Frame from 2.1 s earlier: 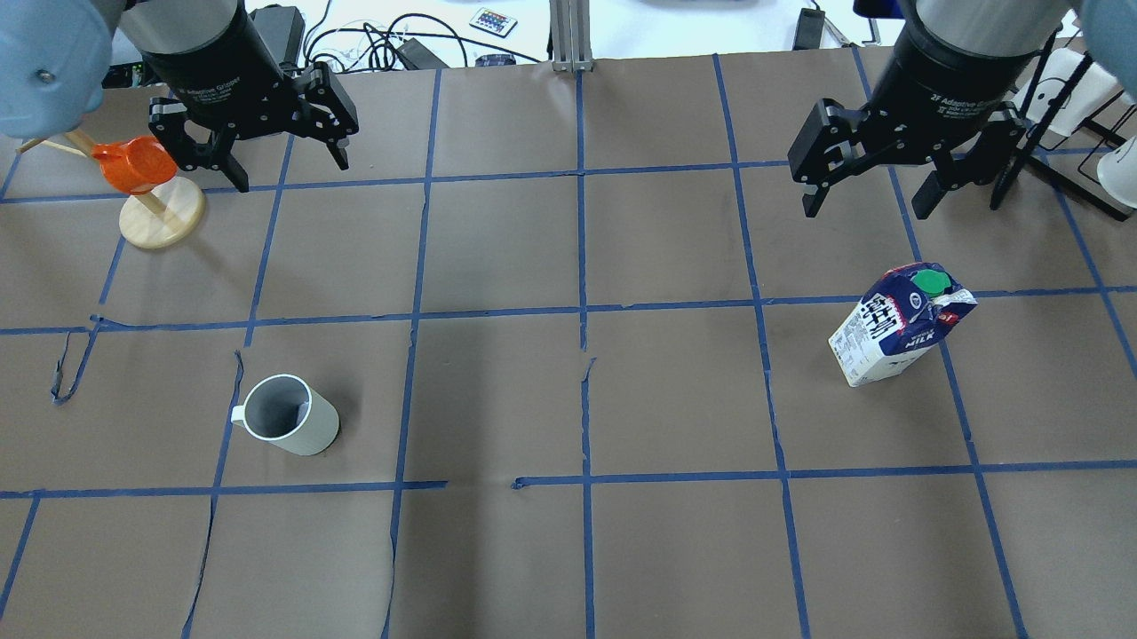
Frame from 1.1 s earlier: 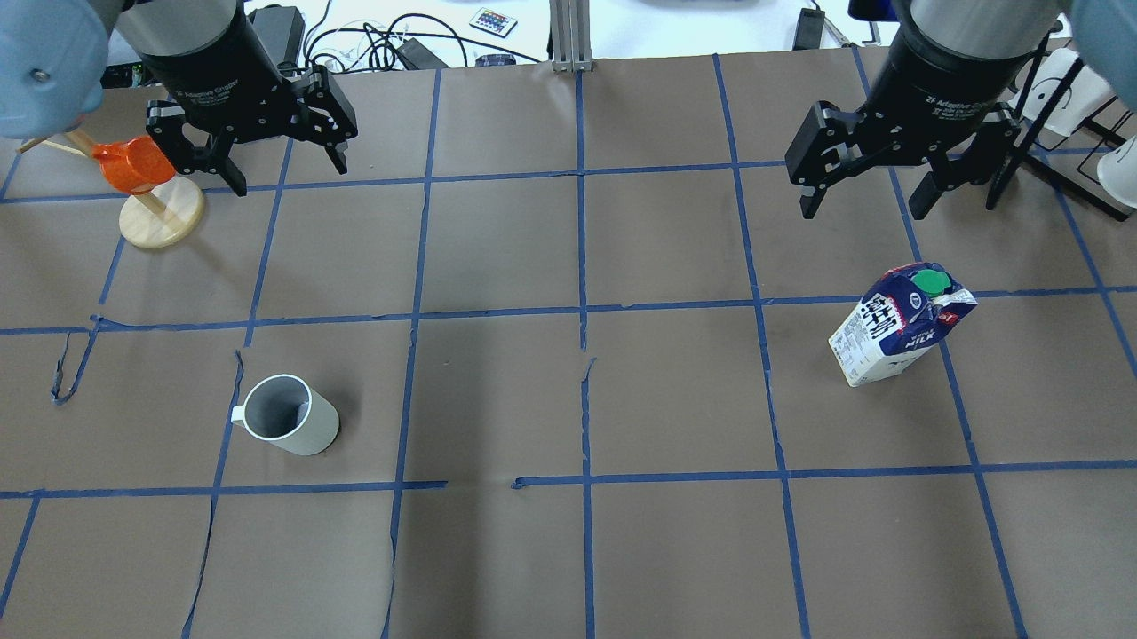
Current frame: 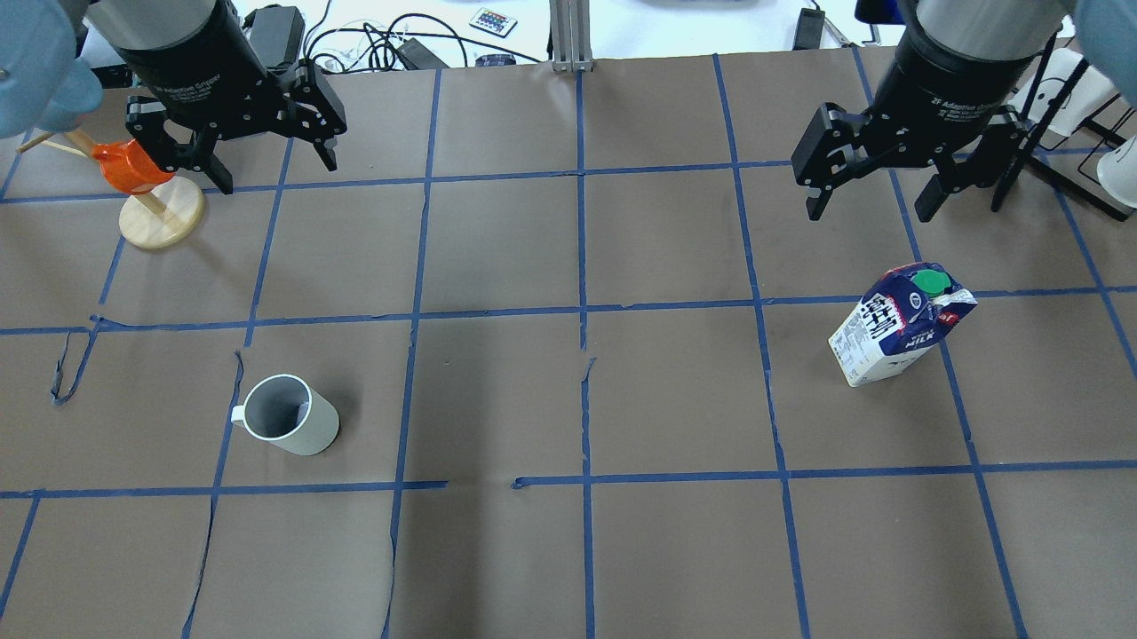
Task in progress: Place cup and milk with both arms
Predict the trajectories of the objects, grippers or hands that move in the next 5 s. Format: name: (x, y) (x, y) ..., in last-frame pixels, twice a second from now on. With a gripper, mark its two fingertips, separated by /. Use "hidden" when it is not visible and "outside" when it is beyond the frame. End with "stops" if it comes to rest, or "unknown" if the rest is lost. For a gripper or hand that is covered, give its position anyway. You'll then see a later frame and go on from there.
robot's left gripper: (234, 187)/(329, 165) (234, 188)/(328, 166) (235, 190)/(329, 167) (236, 191)/(330, 169) (236, 191)/(330, 169) (237, 193)/(331, 171) (245, 202)/(337, 180) (273, 270)/(356, 255) (289, 358)/(361, 344) (290, 396)/(357, 387) (302, 414)/(345, 409)
robot's right gripper: (814, 213)/(914, 215) (827, 217)/(926, 221) (902, 219)/(998, 226) (952, 230)/(1047, 228) (947, 240)/(1035, 232) (936, 267)/(1020, 261) (909, 291)/(989, 284) (898, 296)/(975, 287) (888, 316)/(962, 304) (885, 325)/(959, 313) (885, 326)/(958, 314)

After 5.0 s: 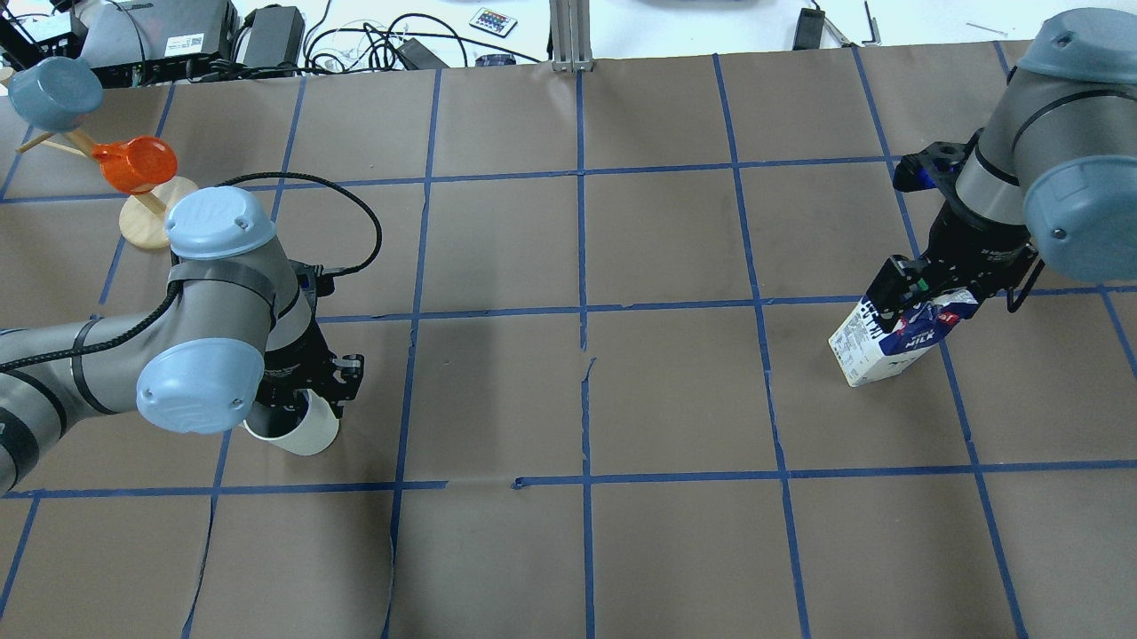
white mug: (288, 415) (283, 397) (281, 377) (325, 323) (408, 282) (497, 275) (553, 300) (574, 352) (582, 363) stops
blue and white milk carton: (899, 325) (899, 325) (899, 325) (899, 325) (899, 325) (907, 307) (913, 286) (907, 280) (854, 286) (789, 298) (718, 308)
robot's left gripper: (302, 414)/(345, 409) (318, 411)/(322, 411) (313, 365)/(316, 365) (345, 311)/(349, 309) (440, 255)/(444, 253) (529, 243)/(532, 241) (602, 282)/(605, 281) (611, 338)/(614, 337) (601, 345)/(624, 334) (533, 269)/(600, 238) (388, 191)/(473, 171)
robot's right gripper: (885, 326)/(958, 314) (886, 316)/(960, 303) (883, 311)/(957, 299) (886, 312)/(958, 298) (891, 303)/(945, 292) (908, 289)/(938, 282) (920, 255)/(950, 249) (915, 252)/(945, 247) (865, 255)/(896, 254) (791, 266)/(821, 268) (716, 280)/(746, 283)

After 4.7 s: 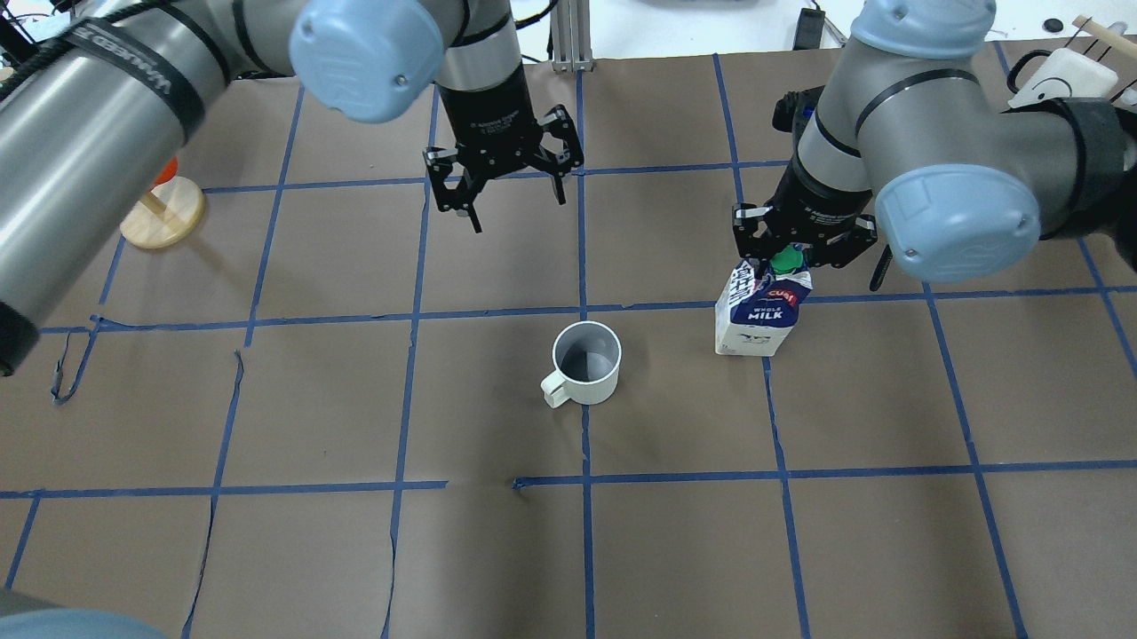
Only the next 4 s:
blue and white milk carton: (760, 304) (692, 312) (667, 321) (649, 327) stops
robot's left gripper: (479, 228)/(554, 201) (324, 177)/(414, 162) (290, 225)/(382, 212) (268, 218)/(359, 206) (258, 208)/(348, 200) stops
robot's right gripper: (760, 272)/(791, 275) (683, 283)/(712, 287) (650, 297)/(679, 299) (637, 308)/(666, 310) (623, 291)/(694, 298) (662, 240)/(741, 242) (782, 201)/(870, 208) (861, 199)/(962, 204) (807, 200)/(908, 206)

